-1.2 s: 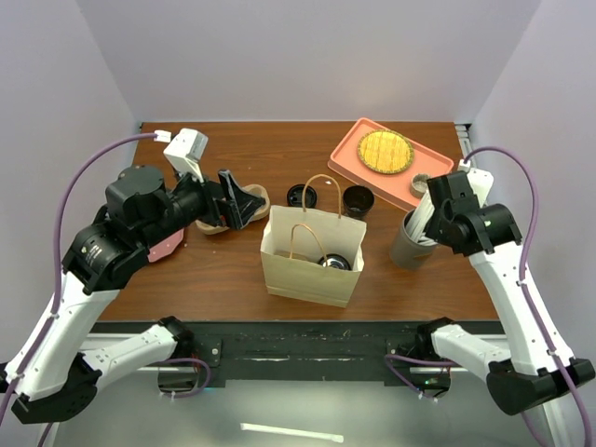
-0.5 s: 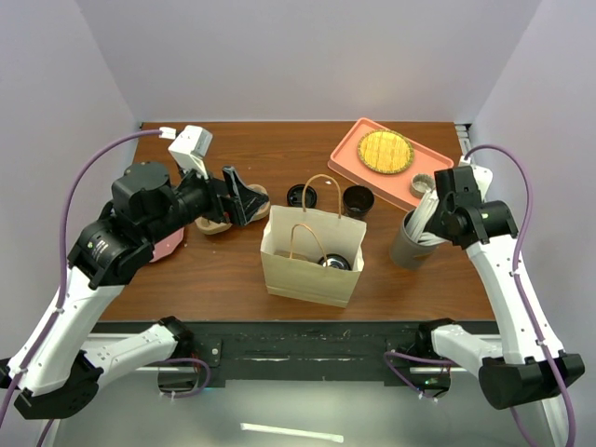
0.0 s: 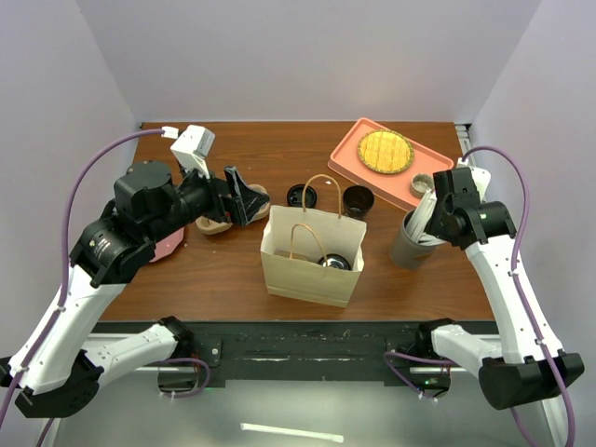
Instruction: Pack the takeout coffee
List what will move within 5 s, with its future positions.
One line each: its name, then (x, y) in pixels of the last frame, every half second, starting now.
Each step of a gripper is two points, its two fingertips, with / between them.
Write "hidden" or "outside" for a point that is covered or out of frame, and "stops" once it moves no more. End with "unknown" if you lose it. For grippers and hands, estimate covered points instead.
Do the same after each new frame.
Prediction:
white paper-wrapped straw: (427, 238) (427, 238) (427, 238) (427, 238) (433, 225) (411, 209) (385, 195) (361, 207) (353, 219) (349, 219) (344, 220)
robot's left gripper: (236, 185)/(267, 195) (238, 185)/(269, 195) (240, 184)/(271, 194) (239, 184)/(271, 195) (238, 184)/(269, 195) (230, 185)/(262, 195) (226, 180)/(259, 190) (224, 178)/(257, 189) (223, 185)/(255, 197) stops
robot's right gripper: (441, 230)/(457, 235) (448, 221)/(465, 225) (453, 213)/(465, 216) (452, 218)/(463, 220) (465, 197)/(465, 197) (502, 148)/(502, 148) (440, 156)/(440, 156) (408, 198)/(408, 198) (397, 206)/(397, 206) (392, 198)/(392, 198) (387, 202)/(387, 202)

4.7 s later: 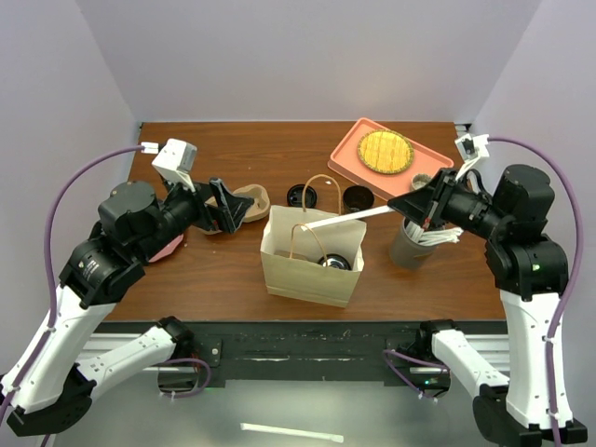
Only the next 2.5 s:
white paper-wrapped straw: (347, 218) (342, 222) (323, 253) (329, 254) stops
robot's left gripper: (218, 187)/(252, 197) (219, 185)/(252, 196) (218, 184)/(252, 194) (218, 168)/(253, 181) (223, 169)/(256, 181) (223, 175)/(255, 185)
robot's right gripper: (390, 199)/(390, 199) (384, 203)/(384, 202) (378, 195)/(389, 194) (388, 176)/(414, 181) (395, 188)/(420, 194) (391, 187)/(416, 193)

